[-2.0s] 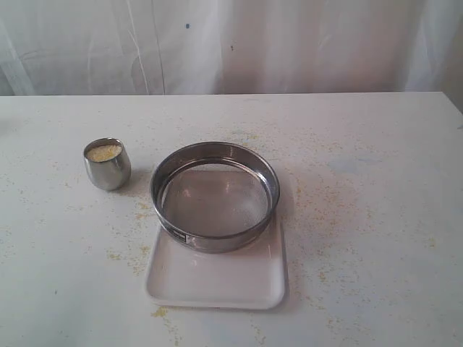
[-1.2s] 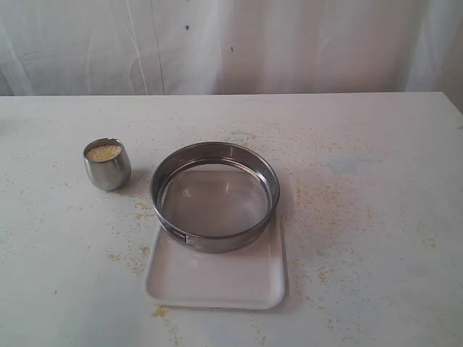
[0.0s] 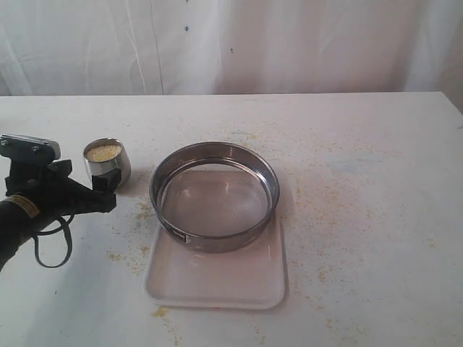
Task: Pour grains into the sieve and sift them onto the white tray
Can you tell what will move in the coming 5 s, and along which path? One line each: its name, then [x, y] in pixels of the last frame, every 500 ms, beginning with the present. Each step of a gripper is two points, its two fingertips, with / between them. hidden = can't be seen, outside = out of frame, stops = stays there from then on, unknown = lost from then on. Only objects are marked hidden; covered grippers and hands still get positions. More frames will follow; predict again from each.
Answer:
small steel cup: [107, 165] [107, 165] [107, 165] [107, 165] [108, 164] [111, 163] [106, 171] [101, 148] [138, 135] [172, 140] [185, 139]
yellow grains: [104, 153] [104, 153] [104, 153] [104, 153] [105, 153] [108, 152] [104, 160] [99, 135] [140, 126] [183, 140] [205, 163]
robot's left gripper: [32, 161]/[83, 156] [38, 148]/[93, 141] [47, 143]/[100, 139] [50, 140]/[102, 136] [51, 141]/[103, 137] [65, 143]/[104, 138] [60, 151]/[100, 146] [52, 125]/[95, 121] [79, 103]/[124, 110] [146, 102]/[183, 132] [158, 120]/[171, 165]

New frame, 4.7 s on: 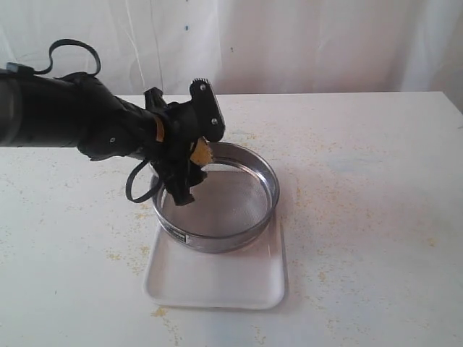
small steel cup: [185, 147] [185, 134] [186, 122] [186, 110] [185, 112] [184, 113] [205, 117] [206, 120] [177, 102] [128, 98] [55, 131]
yellow grains: [200, 152] [208, 171] [217, 190] [225, 210] stops
robot's left gripper: [153, 114]/[180, 152] [157, 116]/[161, 163] [160, 91]/[145, 138] [180, 88]/[145, 123] [178, 86]/[142, 121] [180, 92]/[139, 126] [202, 95]/[154, 123] [199, 110]/[142, 125] [188, 97]/[129, 117] [87, 38]/[113, 104] outside/[53, 138]

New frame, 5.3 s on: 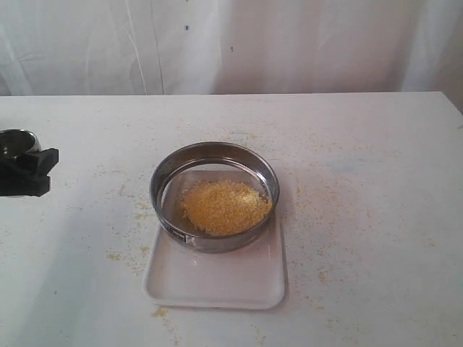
small steel cup: [18, 158] [42, 177] [55, 183] stops
robot's left gripper: outside/[17, 141] outside/[39, 160] [8, 166]/[51, 165] [10, 162]/[64, 164] outside/[41, 139] outside outside outside outside outside outside

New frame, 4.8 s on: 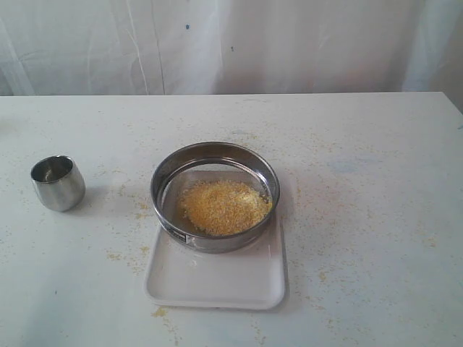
robot's right gripper: outside outside outside outside outside [418, 157]/[430, 152] [280, 157]/[312, 142] [268, 163]/[304, 149] [269, 158]/[312, 144] [270, 146]/[313, 133] [264, 125]/[305, 114]

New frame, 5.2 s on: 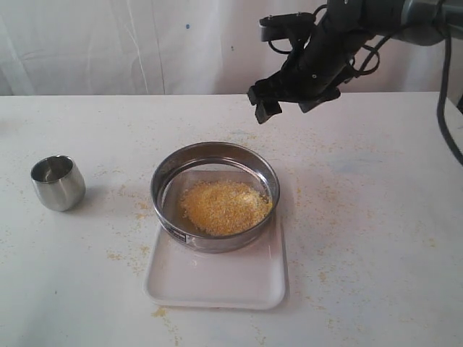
round steel sieve: [215, 197] [215, 197] [215, 197] [214, 197] [213, 198] [214, 191] [216, 186] [216, 181] [211, 177] [215, 181] [216, 178]
yellow grains: [225, 208] [225, 208] [225, 208] [224, 209] [224, 209] [226, 204] [224, 200] [219, 203] [213, 226] [211, 238] [211, 239]
robot's right gripper: [259, 121]/[300, 111] [248, 156]/[283, 147] [243, 187]/[270, 175] [250, 185]/[264, 179] [251, 184]/[262, 179] [256, 166]/[258, 165] [264, 164]/[266, 163] [256, 166]/[258, 165] [251, 166]/[253, 165] [256, 157]/[258, 156] [257, 155]/[259, 155]

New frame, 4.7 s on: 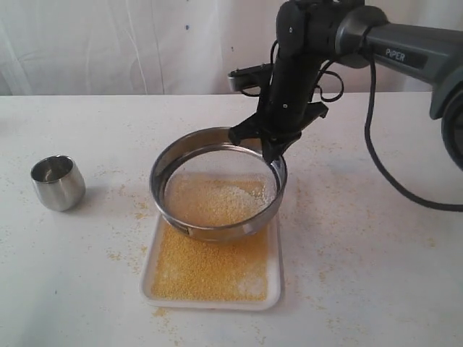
round steel sieve: [218, 184] [215, 174] [212, 169] [215, 181] [217, 170] [221, 177] [225, 189] [230, 201] [235, 206] [239, 206] [244, 205]
robot's right gripper: [268, 159]/[270, 158] [260, 159]/[262, 158] [254, 154]/[256, 153] [263, 151]/[265, 150] [256, 156]/[258, 155] [265, 156]/[267, 155] [263, 169]/[265, 168] [279, 192]/[281, 191] [301, 138]/[303, 137] [268, 185]/[270, 184] [277, 171]/[279, 170]

